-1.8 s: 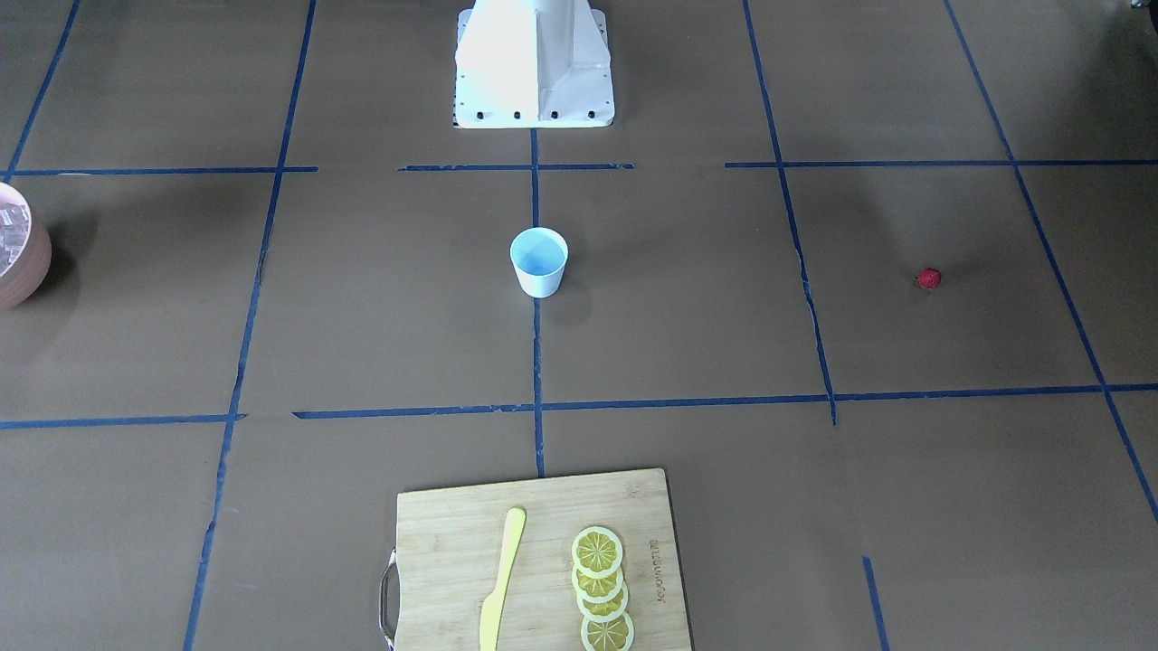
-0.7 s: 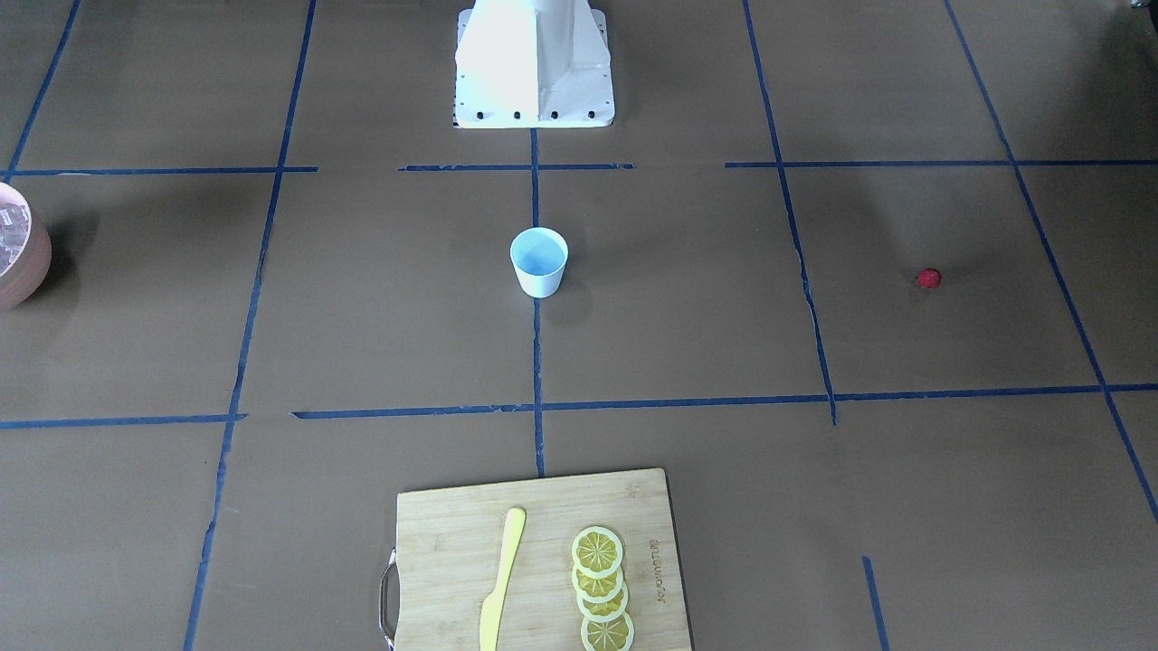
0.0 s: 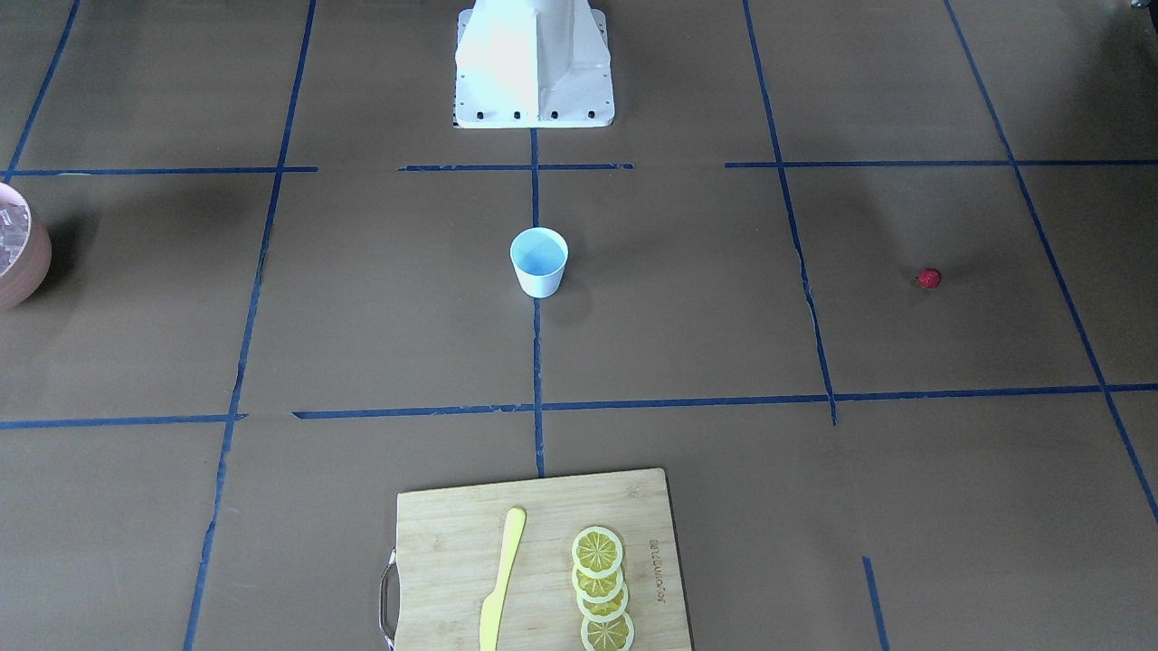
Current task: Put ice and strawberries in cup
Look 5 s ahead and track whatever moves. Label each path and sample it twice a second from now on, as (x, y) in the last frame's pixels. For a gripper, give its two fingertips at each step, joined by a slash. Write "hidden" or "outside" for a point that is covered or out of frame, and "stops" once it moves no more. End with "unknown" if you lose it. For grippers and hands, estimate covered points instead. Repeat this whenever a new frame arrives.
clear ice cube: hidden hidden hidden hidden hidden hidden hidden hidden (366, 275) (490, 256) (509, 264)
left gripper: outside outside outside outside outside outside outside outside (355, 273)/(377, 270) (478, 247)/(505, 246) (495, 240)/(536, 240)

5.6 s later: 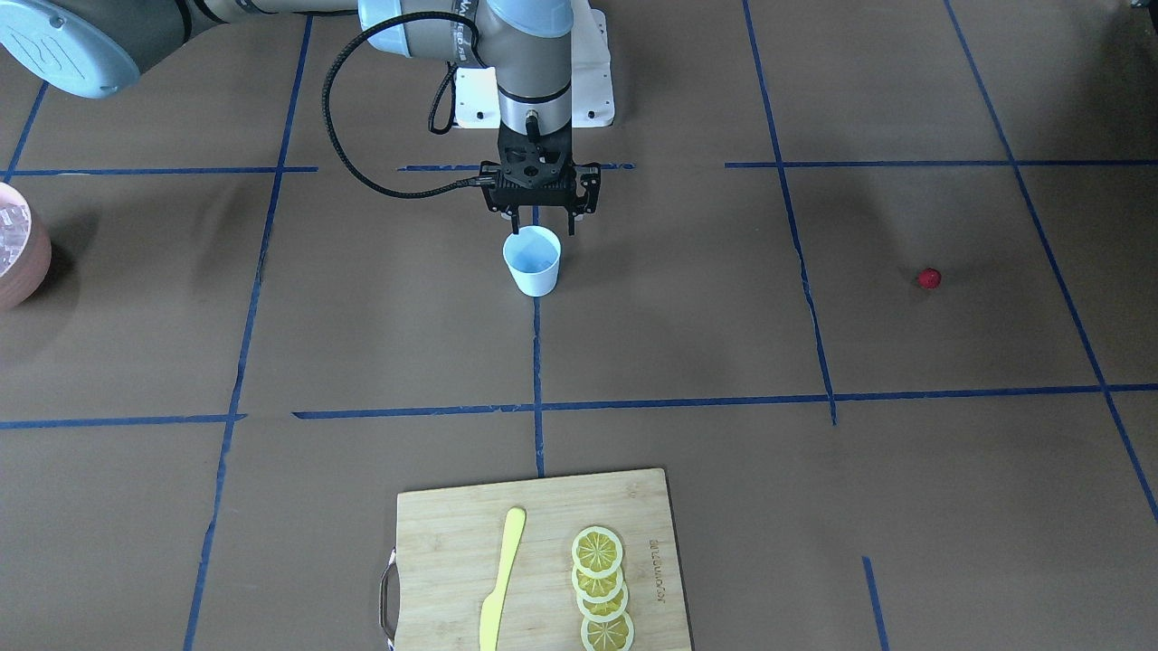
left gripper: (516, 231)/(572, 233) (504, 233)/(578, 230) (392, 260)/(473, 247) (252, 279)/(333, 259) (52, 254)/(117, 242) outside outside outside outside outside outside

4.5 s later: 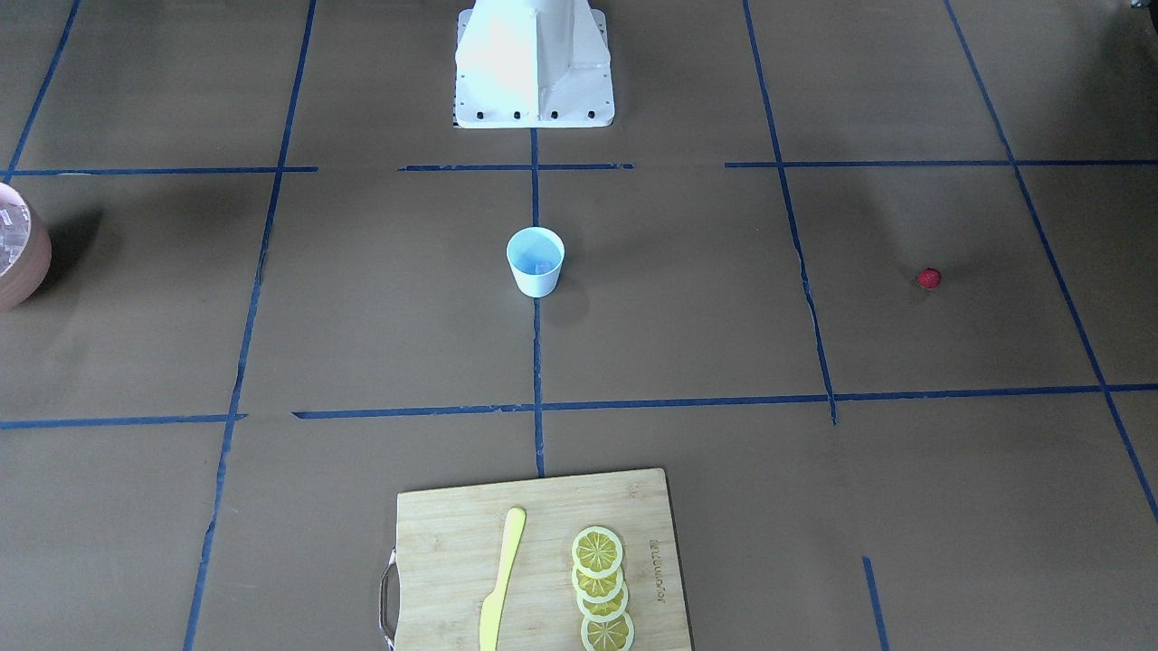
clear ice cube: hidden hidden hidden hidden hidden hidden hidden (329, 264) (412, 265) (495, 265) (536, 267)
left gripper: outside outside outside outside outside outside outside (318, 273)/(344, 269) (396, 261)/(427, 258) (474, 248)/(511, 248) (487, 246)/(539, 245)

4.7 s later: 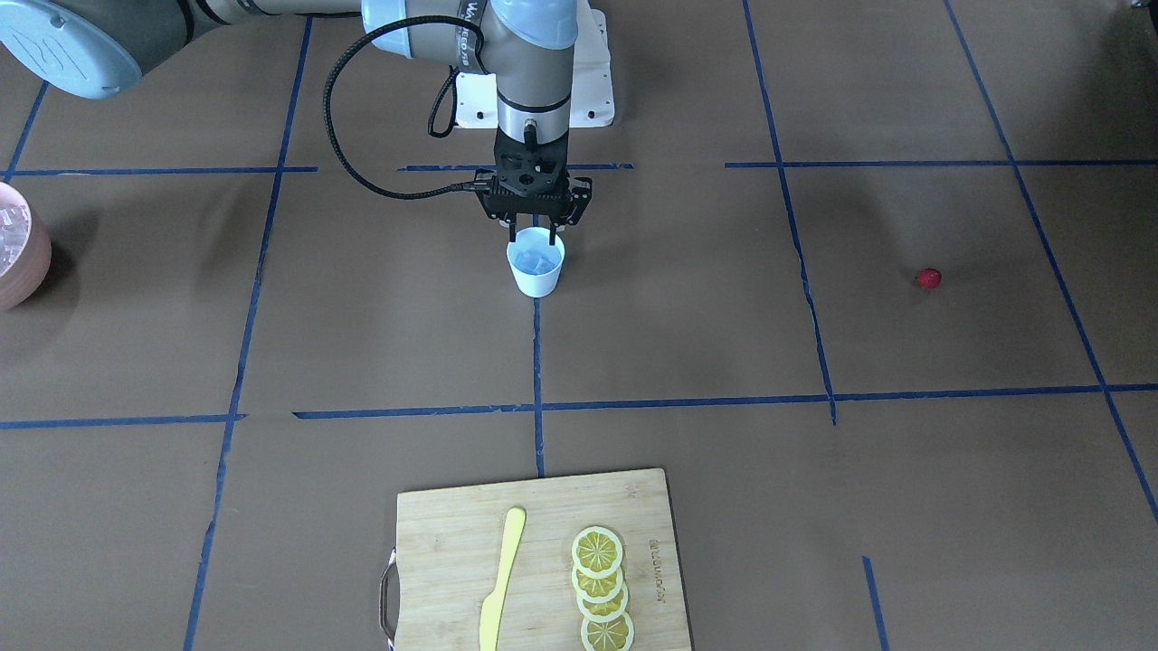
left gripper: (512, 242)/(552, 242) (462, 249)/(526, 248) (374, 251)/(449, 248) (203, 243)/(266, 236) (32, 235)/(83, 225) outside outside outside outside outside outside

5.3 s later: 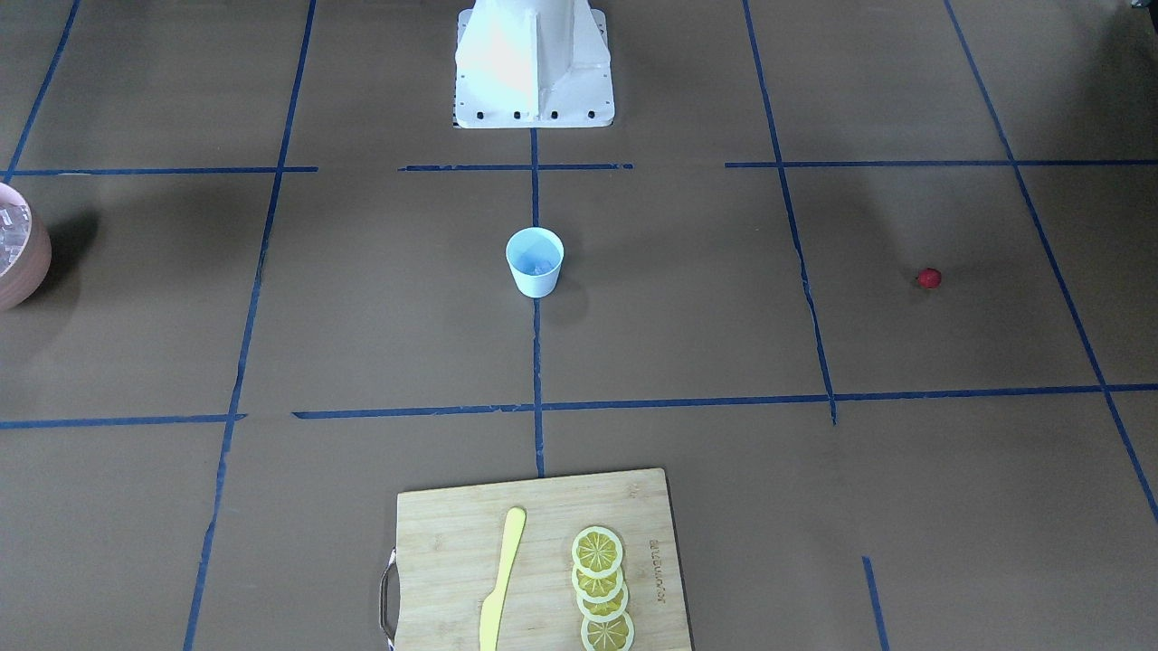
clear ice cube: hidden hidden (164, 305) (379, 274) (485, 251) (534, 251) (537, 263) stops
left gripper: outside outside (150, 308)/(177, 300) (366, 275)/(393, 271) (472, 254)/(497, 253) (517, 242)/(549, 242) (495, 251)/(547, 250) (445, 276)/(521, 273) (237, 319)/(329, 302) (63, 353)/(165, 324) outside

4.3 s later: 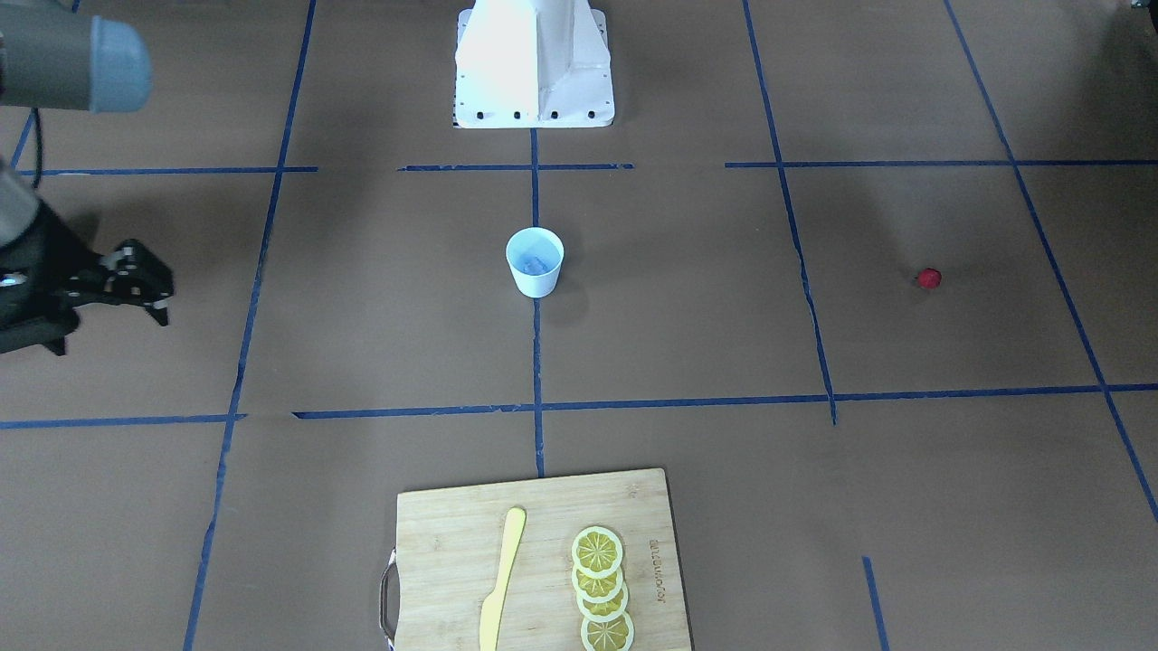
red strawberry: (928, 278) (928, 278) (928, 278) (928, 278) (928, 278) (928, 278) (928, 278) (928, 278) (922, 271) (892, 243) (776, 228)
right gripper: outside outside outside (1075, 266)/(1151, 282) (1011, 269)/(1082, 282) (943, 273)/(1008, 282) (906, 276)/(960, 282) (912, 278)/(949, 282) (911, 273)/(933, 276) (879, 243)/(903, 247) (763, 229)/(789, 231)

